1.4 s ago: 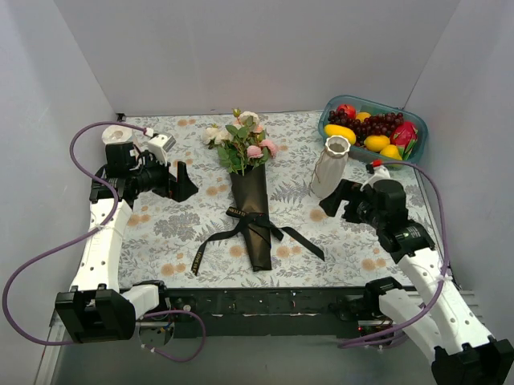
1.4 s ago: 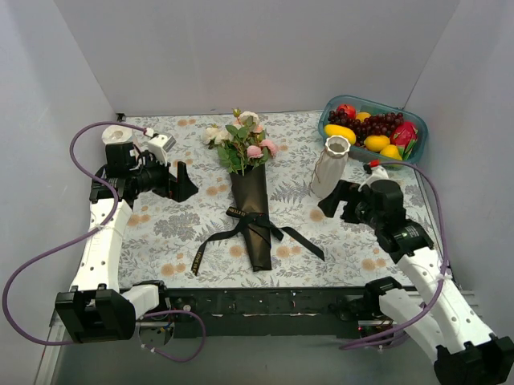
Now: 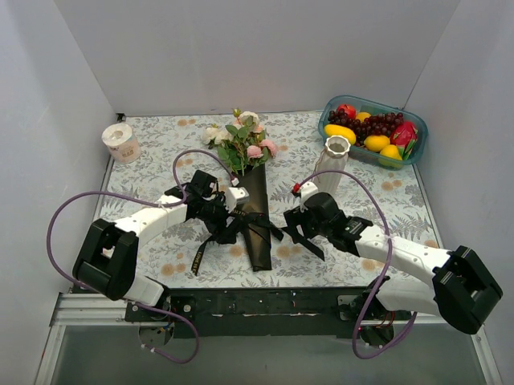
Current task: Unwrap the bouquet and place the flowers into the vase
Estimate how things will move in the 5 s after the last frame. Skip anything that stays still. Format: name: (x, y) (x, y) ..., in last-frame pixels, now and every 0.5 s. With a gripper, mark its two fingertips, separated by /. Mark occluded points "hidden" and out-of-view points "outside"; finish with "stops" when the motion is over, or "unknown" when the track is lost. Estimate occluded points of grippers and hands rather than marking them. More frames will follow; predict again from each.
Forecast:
black ribbon: (253, 231) (253, 230) (254, 229) (254, 229) (254, 226) (254, 213) (245, 219) (247, 226) stops
robot's left gripper: (226, 227)/(235, 242) (231, 229)/(238, 241) (232, 230)/(232, 230) (228, 221)/(228, 221) (228, 220)/(228, 220) (210, 191)/(210, 191) (152, 187)/(152, 187) (131, 184)/(157, 191) (202, 178)/(214, 190) (223, 184)/(226, 192) (236, 178)/(240, 189)
robot's right gripper: (288, 231)/(309, 219) (292, 236)/(312, 226) (290, 240)/(309, 228) (280, 233)/(296, 221) (283, 229)/(283, 229) (310, 211)/(310, 211) (354, 208)/(354, 208) (357, 205)/(389, 209) (334, 188)/(367, 188) (323, 194)/(354, 190) (316, 195)/(346, 190)

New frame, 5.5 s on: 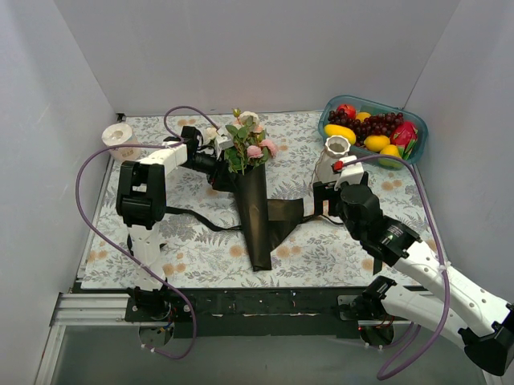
dark wrapping paper: (261, 215) (261, 215) (261, 214) (242, 205) (236, 205) (234, 205) (234, 205) (232, 207) (266, 214) (278, 216) (281, 217)
pink rose stem: (256, 183) (256, 183) (256, 182) (245, 173) (244, 176) (244, 176) (244, 176) (244, 176) (254, 179) stops
white rose stem: (231, 178) (231, 178) (233, 176) (227, 169) (225, 170) (223, 171) (222, 171) (224, 170) (228, 172) stops
cream rose stem: (248, 174) (248, 174) (248, 173) (241, 167) (238, 169) (237, 169) (237, 169) (238, 168) (242, 170) stops
peach rose stem: (254, 178) (254, 178) (254, 177) (246, 170) (243, 172) (243, 172) (243, 172) (243, 172) (250, 174) stops
robot's left gripper: (235, 183)/(238, 191) (238, 187)/(239, 189) (240, 183)/(240, 183) (242, 162)/(242, 162) (244, 157)/(248, 169) (213, 158)/(219, 166) (216, 175)/(218, 178) (227, 169)/(227, 169) (252, 150)/(256, 167) (244, 166)/(254, 179) (265, 167)/(274, 181)
robot's right gripper: (315, 194)/(344, 187) (315, 195)/(345, 189) (317, 195)/(346, 190) (320, 194)/(349, 189) (321, 195)/(351, 190) (320, 195)/(350, 191) (319, 196)/(348, 191) (320, 195)/(350, 190) (327, 193)/(358, 189) (327, 196)/(358, 192) (331, 200)/(362, 196)

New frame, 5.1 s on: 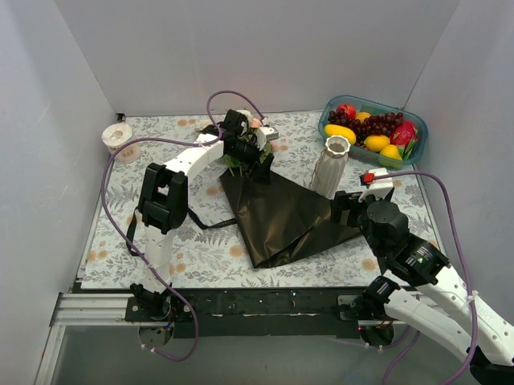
dark wrapping paper: (282, 217) (281, 217) (281, 215) (276, 213) (268, 210) stops
robot's left gripper: (262, 171)/(271, 185) (254, 189)/(258, 196) (255, 185)/(255, 185) (226, 173)/(226, 175) (199, 173)/(199, 177) (177, 167)/(178, 170) (175, 164)/(176, 167) (174, 163)/(176, 167) (175, 165)/(176, 168) (176, 167)/(177, 171) (172, 157)/(174, 162)
robot's right gripper: (331, 200)/(362, 197) (333, 202)/(364, 199) (333, 202)/(364, 199) (328, 203)/(359, 198) (313, 198)/(342, 192) (292, 196)/(320, 189) (282, 214)/(305, 212) (272, 216)/(294, 219) (272, 216)/(290, 221) (274, 214)/(280, 215) (253, 205)/(256, 204)

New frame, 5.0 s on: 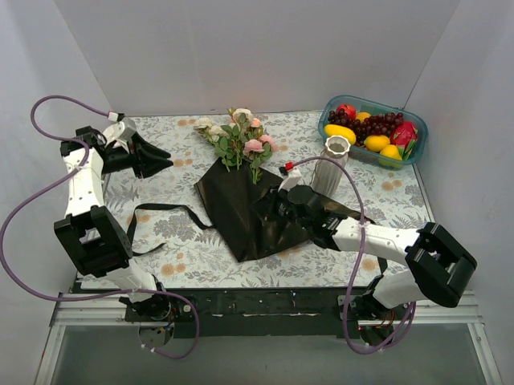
dark wrapping paper: (267, 211) (257, 210) (251, 215) (244, 220) stops
robot's left gripper: (171, 156)/(173, 161) (153, 117)/(165, 133) (149, 113)/(165, 131) (203, 153)/(214, 161) (214, 176)/(225, 183) (219, 188)/(225, 193) (225, 195)/(226, 196) (231, 182)/(231, 182) (246, 198)/(246, 201) (249, 246)/(248, 249) (215, 176)/(218, 183)
robot's right gripper: (251, 205)/(253, 205) (194, 235)/(206, 225) (193, 252)/(209, 232) (258, 199)/(281, 184) (267, 206)/(290, 194) (270, 203)/(293, 192) (273, 200)/(296, 190) (274, 200)/(297, 189) (281, 196)/(305, 184) (279, 195)/(303, 184) (263, 209)/(280, 199)

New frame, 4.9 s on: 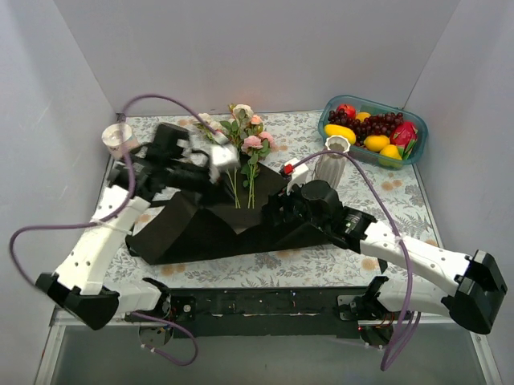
dark wrapping paper: (241, 217) (241, 217) (242, 218) (242, 219) (243, 229) (245, 242) (245, 246) (245, 248) stops
robot's left gripper: (234, 199)/(235, 202) (211, 192)/(215, 198) (226, 209)/(227, 213) (233, 240)/(232, 246) (233, 243)/(229, 255) (226, 187)/(233, 211) (186, 145)/(206, 151) (182, 153)/(204, 158) (184, 160)/(205, 164) (184, 165)/(205, 170) (183, 165)/(204, 172)
robot's right gripper: (263, 206)/(281, 195) (270, 222)/(285, 212) (278, 222)/(293, 211) (288, 197)/(306, 184) (284, 205)/(304, 193) (278, 194)/(307, 185) (250, 193)/(276, 184) (244, 189)/(255, 187) (241, 199)/(255, 196) (244, 195)/(254, 194) (243, 194)/(249, 193)

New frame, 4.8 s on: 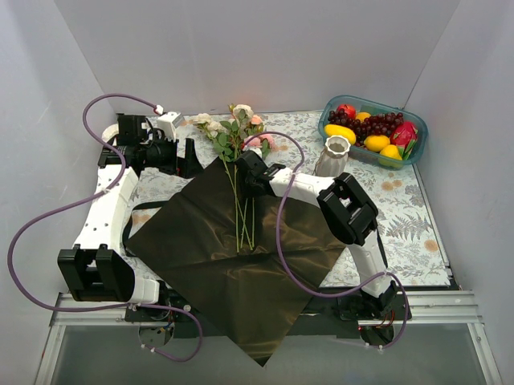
pink rose stem: (253, 176) (250, 175) (253, 130) (294, 82) (357, 55) (361, 69) (349, 110) (346, 115) stops
robot's left gripper: (183, 165)/(204, 171) (183, 167)/(204, 174) (185, 169)/(205, 176) (185, 165)/(205, 172) (185, 165)/(205, 172) (186, 165)/(206, 172) (186, 165)/(205, 173) (186, 162)/(206, 169) (183, 153)/(204, 160) (183, 155)/(203, 163) (184, 157)/(204, 165)
robot's right gripper: (243, 194)/(250, 193) (247, 193)/(247, 193) (247, 156)/(247, 156) (304, 92)/(305, 92) (361, 75)/(362, 75) (351, 105)/(351, 105) (336, 110)/(364, 110) (282, 105)/(302, 97) (241, 180)/(254, 172) (239, 172)/(251, 166) (247, 174)/(258, 170)

